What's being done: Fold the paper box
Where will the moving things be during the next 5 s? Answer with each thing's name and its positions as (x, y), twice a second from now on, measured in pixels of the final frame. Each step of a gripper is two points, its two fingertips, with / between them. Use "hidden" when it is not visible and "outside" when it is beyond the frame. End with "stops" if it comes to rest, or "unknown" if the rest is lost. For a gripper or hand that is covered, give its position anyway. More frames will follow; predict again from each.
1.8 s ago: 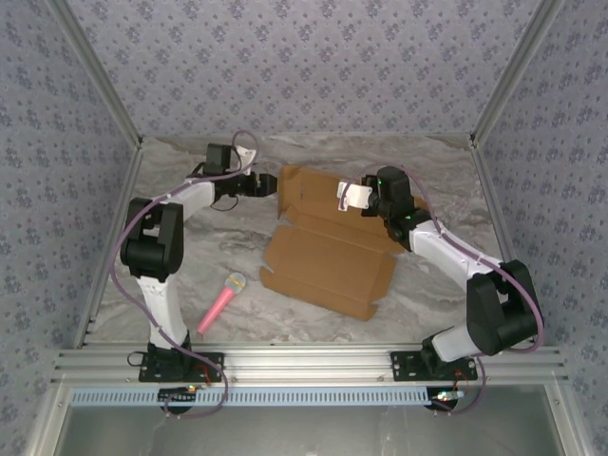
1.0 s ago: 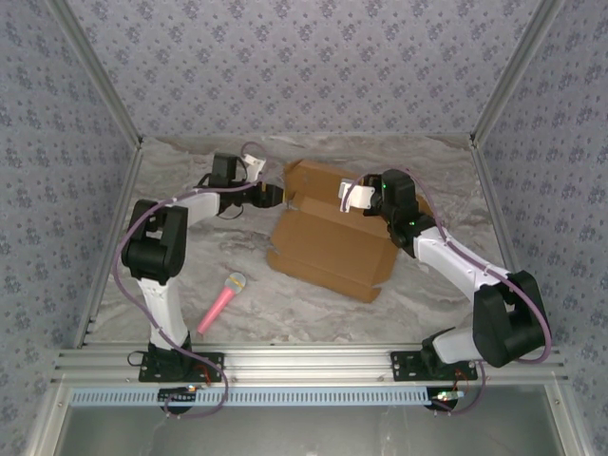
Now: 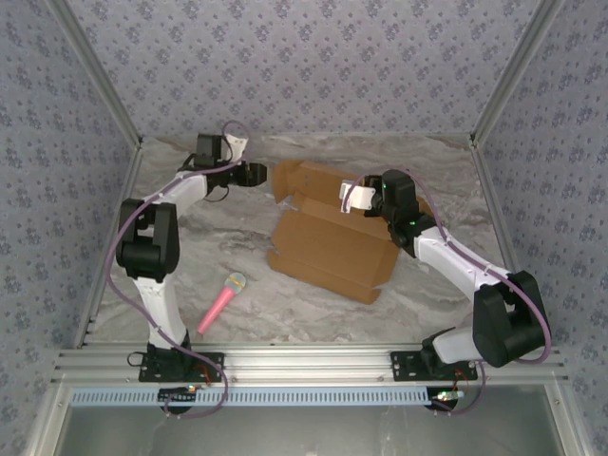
robot's left gripper: (254, 172)/(267, 173) (271, 184)/(282, 186) (282, 186)/(290, 191) (286, 187)/(294, 193) (287, 183)/(295, 189) (291, 194)/(298, 200) (292, 194)/(300, 199) (294, 192)/(303, 198) (297, 186)/(306, 192) (299, 183)/(307, 188) (299, 178)/(307, 183)

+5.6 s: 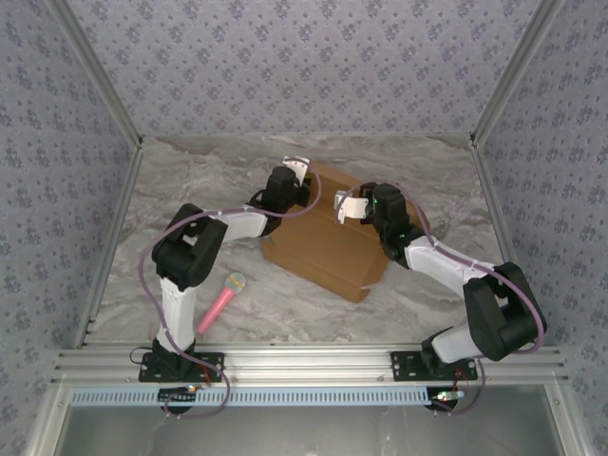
robot's left gripper: (301, 176)/(305, 177) (300, 176)/(305, 178) (291, 180)/(305, 185) (289, 180)/(304, 185) (295, 179)/(305, 181) (297, 177)/(306, 179) (289, 183)/(305, 187) (295, 169)/(309, 174) (303, 171)/(310, 174) (305, 172)/(306, 172) (285, 177)/(287, 178)
robot's right gripper: (362, 187)/(363, 186) (363, 187)/(363, 186) (363, 188)/(363, 187) (363, 188)/(363, 187) (364, 188)/(364, 187) (365, 187)/(365, 186) (365, 187)/(366, 186) (365, 187)/(365, 186) (365, 187)/(365, 186) (364, 187)/(364, 183) (352, 191)/(366, 170)

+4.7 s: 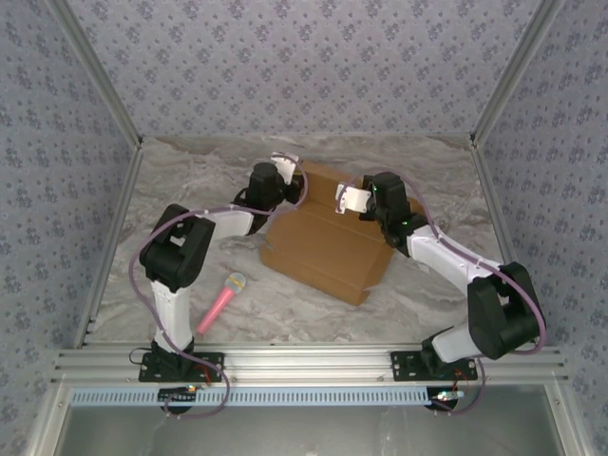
brown cardboard box: (337, 232) (326, 228) (325, 227) (324, 227) stops
robot's left gripper: (300, 173)/(302, 174) (277, 177)/(278, 178) (271, 181)/(273, 181) stops
robot's right gripper: (361, 193)/(365, 181) (353, 184)/(374, 164) (363, 169)/(390, 164) (358, 174)/(379, 177) (356, 174)/(365, 180) (360, 171)/(380, 181) (366, 218)/(390, 222) (363, 222)/(386, 226) (362, 212)/(377, 213) (354, 215)/(365, 215) (357, 208)/(373, 207)

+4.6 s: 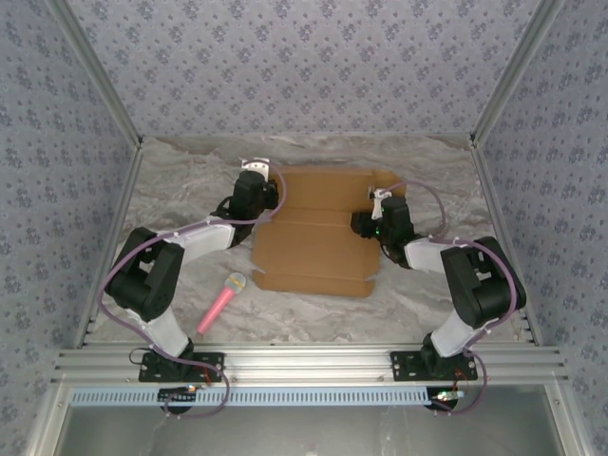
brown cardboard box: (320, 230) (320, 228) (320, 226) (320, 227) (319, 228) (317, 228) (316, 229) (316, 230) (314, 228) (311, 225) (308, 226)
robot's right gripper: (354, 216)/(364, 216) (359, 206)/(377, 204) (393, 193)/(415, 191) (420, 190)/(439, 196) (391, 195)/(405, 196) (379, 198)/(392, 197) (385, 206)/(399, 207) (381, 215)/(395, 217) (374, 213)/(387, 216) (364, 208)/(379, 210) (359, 209)/(375, 205)

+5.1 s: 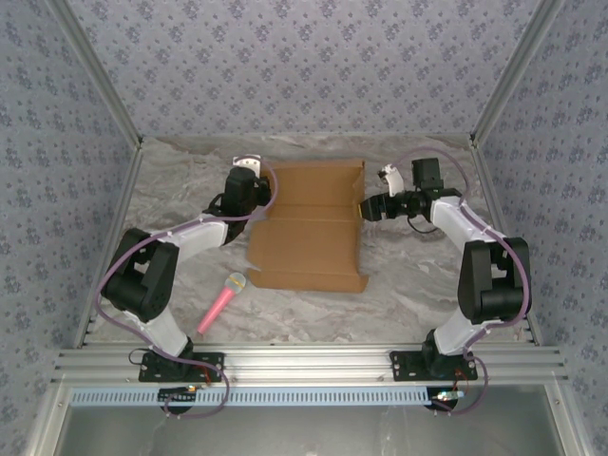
brown cardboard box: (308, 226) (306, 227) (309, 227) (314, 229) (318, 229) stops
robot's right gripper: (359, 209)/(374, 204) (355, 209)/(372, 199) (362, 209)/(382, 199) (388, 224)/(415, 230) (374, 245)/(397, 252) (380, 248)/(395, 254) (382, 232)/(400, 236) (410, 208)/(428, 213) (379, 211)/(396, 214) (365, 205)/(382, 203) (362, 194)/(374, 190)

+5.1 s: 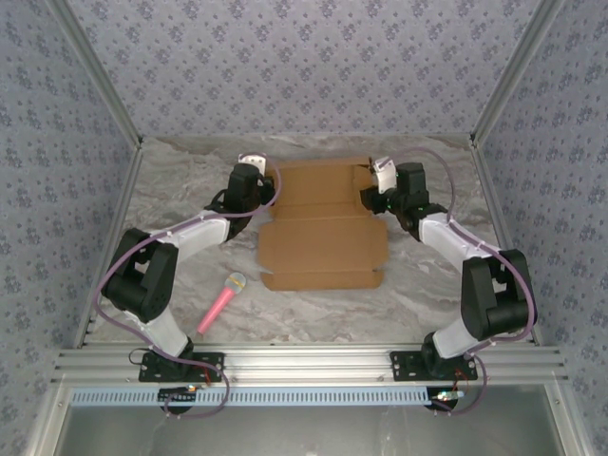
brown cardboard box: (321, 225) (324, 224) (323, 228) (322, 230) (325, 231) (326, 232) (326, 234) (325, 237) (316, 240) (305, 267) (303, 262)
robot's left gripper: (266, 179)/(268, 179) (267, 179)/(269, 179) (271, 181)/(272, 181) (269, 183)/(271, 183) (278, 183)/(280, 183) (278, 184)/(280, 184) (278, 185)/(279, 185) (279, 183)/(281, 184) (280, 172)/(282, 173) (289, 201)/(290, 202) (290, 203)/(294, 206)
robot's right gripper: (362, 191)/(372, 187) (370, 188)/(374, 188) (373, 190)/(379, 190) (360, 195)/(385, 193) (383, 160)/(407, 162) (373, 180)/(391, 184) (372, 182)/(390, 185) (381, 169)/(403, 172) (385, 167)/(410, 169) (381, 179)/(406, 181) (374, 198)/(398, 200)

